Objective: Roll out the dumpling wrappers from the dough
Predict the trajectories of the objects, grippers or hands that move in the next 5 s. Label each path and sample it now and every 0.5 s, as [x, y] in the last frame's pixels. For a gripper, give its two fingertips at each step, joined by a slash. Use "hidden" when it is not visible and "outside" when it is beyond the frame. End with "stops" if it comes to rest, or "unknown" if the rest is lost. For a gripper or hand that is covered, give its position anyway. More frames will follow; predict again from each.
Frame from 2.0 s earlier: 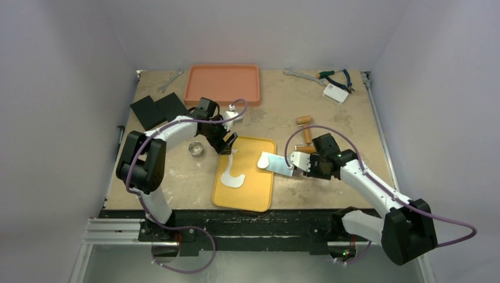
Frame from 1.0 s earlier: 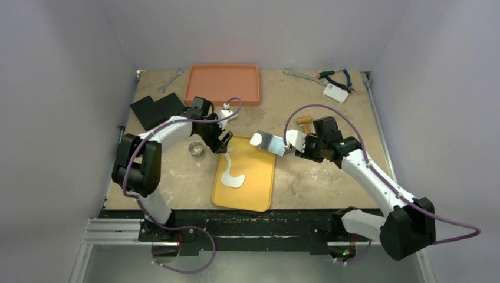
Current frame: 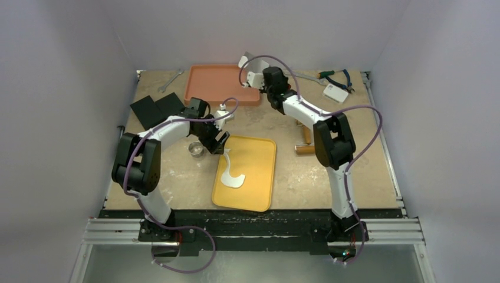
metal spatula with wooden handle: [263, 70] [253, 79] [252, 58] [260, 89] [268, 121] [276, 145] [274, 149] [270, 151] [266, 152] stops
round white dough wrapper: [243, 62] [227, 86] [224, 93] stops
robot's left gripper: [214, 141]/[223, 152] [214, 144]/[223, 155] [214, 144]/[223, 155] [214, 141]/[223, 152] [215, 139]/[224, 150] [216, 139]/[226, 148] [213, 144]/[223, 155] [206, 148]/[219, 161] [206, 147]/[218, 161] [210, 151]/[219, 166] [232, 138]/[239, 159]
robot's right gripper: [281, 80]/[283, 75] [271, 79]/[269, 75] [274, 66]/[274, 61] [283, 73]/[287, 67] [278, 133]/[283, 128] [296, 156]/[300, 150] [292, 166]/[296, 161] [288, 164]/[294, 156] [274, 158]/[286, 141] [247, 179]/[252, 153] [244, 167]/[252, 142]

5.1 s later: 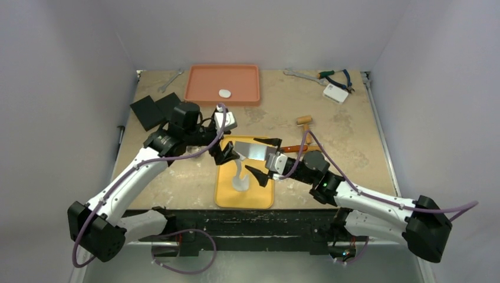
metal spatula with wooden handle: [266, 151] [266, 151] [266, 151] [265, 151] [264, 149] [271, 147] [276, 147] [267, 150] [266, 154] [272, 162] [278, 151]
robot's left gripper: [232, 134]/[240, 155] [227, 153]/[235, 174] [223, 151]/[232, 171] [224, 150]/[233, 170] [226, 149]/[235, 170] [227, 148]/[235, 170] [229, 147]/[236, 169] [229, 147]/[237, 169] [230, 146]/[237, 168] [230, 136]/[240, 158] [195, 129]/[215, 142]
robot's right gripper: [246, 166]/[254, 141] [259, 155]/[272, 131] [295, 131]/[316, 135] [288, 144]/[303, 155] [287, 139]/[295, 147] [290, 132]/[292, 133] [299, 123]/[302, 123] [291, 124]/[294, 125] [289, 125]/[291, 125] [291, 137]/[294, 138] [299, 129]/[302, 129]

